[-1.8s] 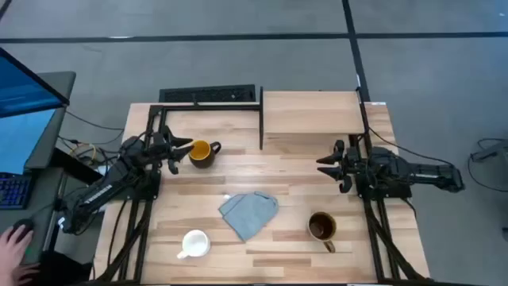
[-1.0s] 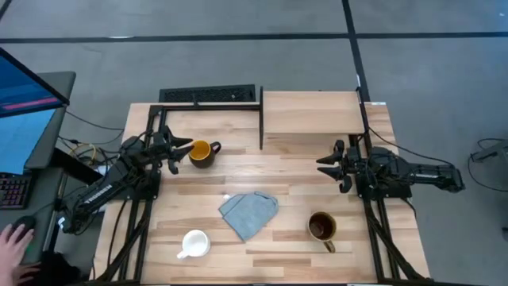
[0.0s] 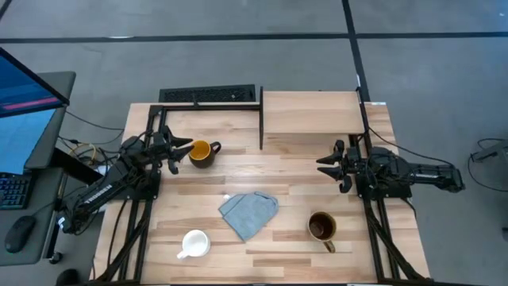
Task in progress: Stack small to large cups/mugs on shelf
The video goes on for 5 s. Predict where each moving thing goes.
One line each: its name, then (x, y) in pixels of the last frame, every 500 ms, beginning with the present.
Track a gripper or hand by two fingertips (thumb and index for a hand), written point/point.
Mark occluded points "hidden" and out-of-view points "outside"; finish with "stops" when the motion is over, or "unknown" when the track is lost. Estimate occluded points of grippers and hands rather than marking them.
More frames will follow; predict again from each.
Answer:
hand on the left: outside outside outside outside outside outside outside (96, 4)/(99, 9) outside outside (225, 20)/(227, 25)

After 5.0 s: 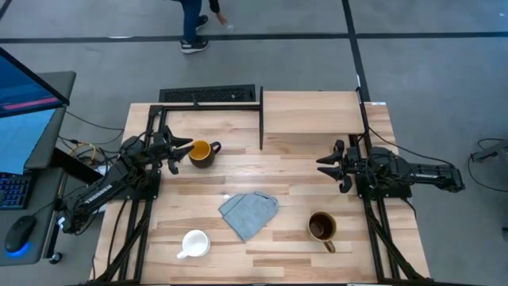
robot's right gripper: (317, 168)/(316, 161) (317, 168)/(316, 161) (324, 162)/(322, 155) (319, 170)/(317, 161) (317, 197)/(315, 189) (320, 223)/(319, 215) (320, 223)/(319, 215) (319, 220)/(319, 216) (314, 214)/(314, 210) (316, 217)/(315, 211) (314, 216)/(313, 207)

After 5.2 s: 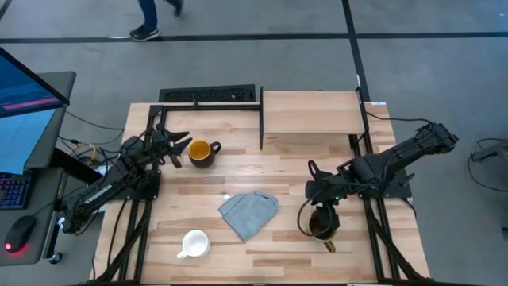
olive green mug: (321, 229) (321, 229) (321, 229) (321, 229) (321, 229) (321, 229) (322, 229) (322, 229) (320, 227) (318, 222) (310, 202)
robot's right gripper: (313, 216)/(312, 206) (307, 215)/(307, 204) (312, 217)/(311, 205) (318, 215)/(316, 203) (317, 214)/(316, 203) (316, 214)/(315, 205) (317, 220)/(316, 212) (317, 218)/(317, 216) (316, 216)/(315, 214) (317, 211)/(316, 209) (308, 191)/(308, 189)

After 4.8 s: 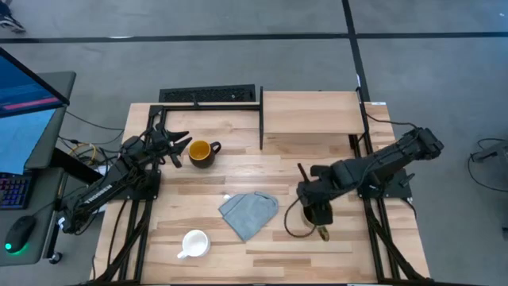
olive green mug: (315, 215) (303, 181) (295, 149) (291, 126) (288, 114) (287, 109) stops
robot's right gripper: (313, 201)/(313, 200) (301, 168)/(301, 166) (299, 131)/(299, 130) (291, 114)/(291, 113) (291, 96)/(291, 95) (287, 99)/(288, 98) stops

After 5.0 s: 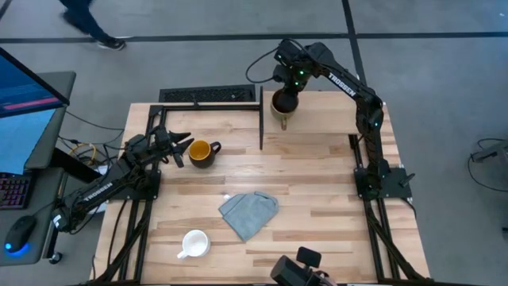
hand on the right: (319, 283)/(321, 275) (320, 283)/(321, 273) (320, 282)/(322, 272) (321, 281)/(323, 270) (322, 281)/(323, 269) (324, 279)/(326, 268) (328, 281)/(334, 274) outside outside outside outside
robot's right gripper: (285, 98)/(287, 95) (285, 97)/(286, 93) (285, 97)/(287, 93) (284, 99)/(287, 92) (284, 100)/(288, 91) (286, 97)/(289, 88) (287, 90)/(291, 81) (291, 84)/(296, 74) (286, 153)/(285, 139) (255, 181)/(258, 168) (250, 196)/(251, 184)

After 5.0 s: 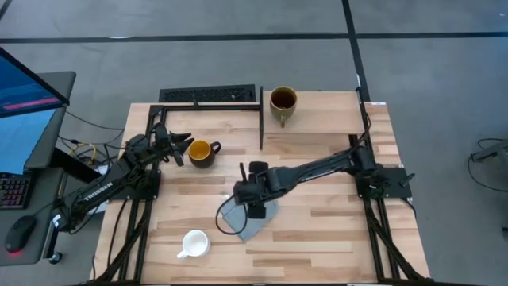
robot's right gripper: (250, 196)/(251, 184) (262, 205)/(263, 193) (285, 202)/(284, 191) (299, 193)/(298, 182) stops

